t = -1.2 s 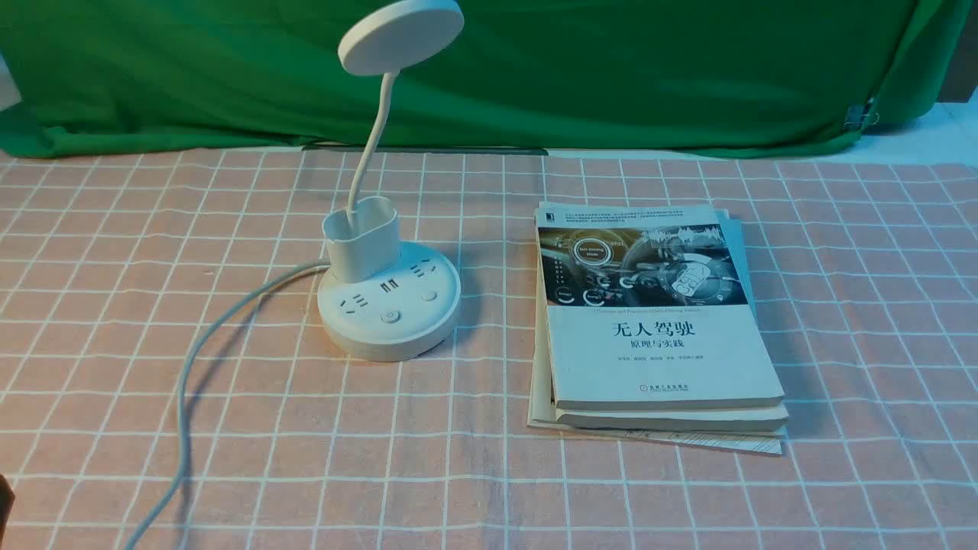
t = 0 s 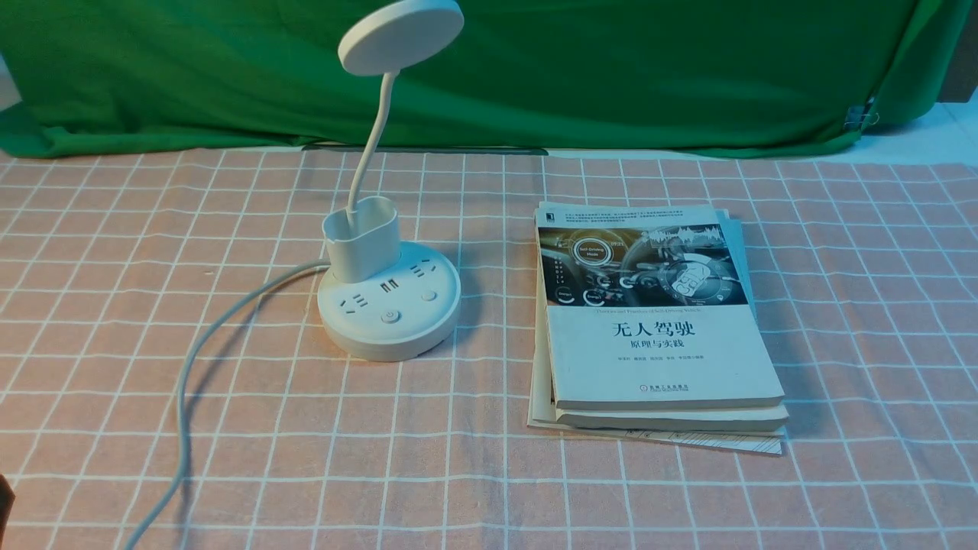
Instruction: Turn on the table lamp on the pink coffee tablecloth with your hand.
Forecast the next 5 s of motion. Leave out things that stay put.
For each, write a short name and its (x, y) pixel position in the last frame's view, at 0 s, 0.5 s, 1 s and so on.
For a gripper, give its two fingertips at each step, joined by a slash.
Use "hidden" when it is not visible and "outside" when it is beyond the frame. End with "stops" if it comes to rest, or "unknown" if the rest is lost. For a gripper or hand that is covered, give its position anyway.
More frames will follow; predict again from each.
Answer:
robot's left gripper: outside outside outside outside (3, 369)/(7, 368) (385, 317)/(385, 317) (438, 268)/(438, 268) (445, 275)/(446, 275) (451, 243)/(451, 243) (474, 344)/(475, 344) (378, 271)/(379, 272)

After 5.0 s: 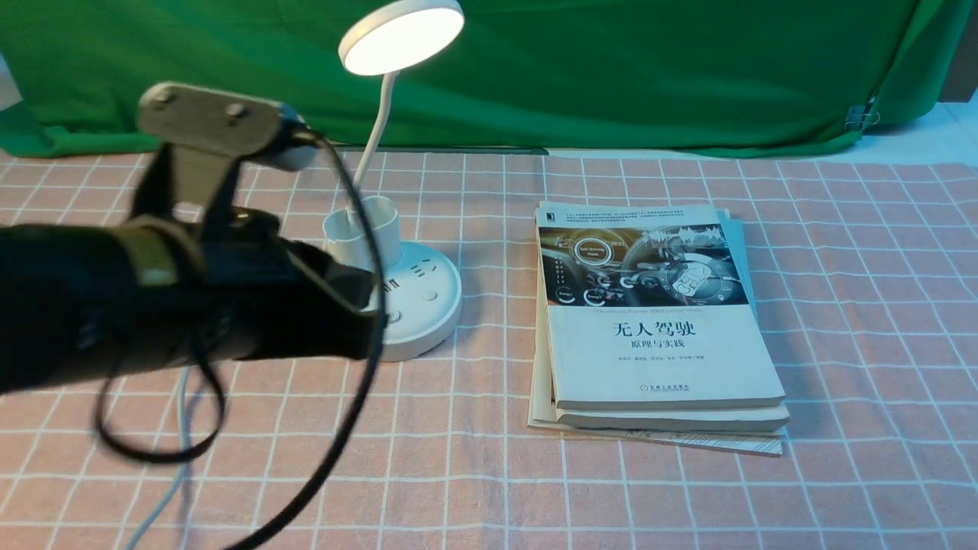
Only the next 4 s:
robot's left gripper: (378, 271)/(379, 272) (134, 365)/(134, 365) (112, 382)/(113, 383) (42, 396)/(43, 396) (8, 459)/(9, 460) (22, 478)/(23, 478) stops

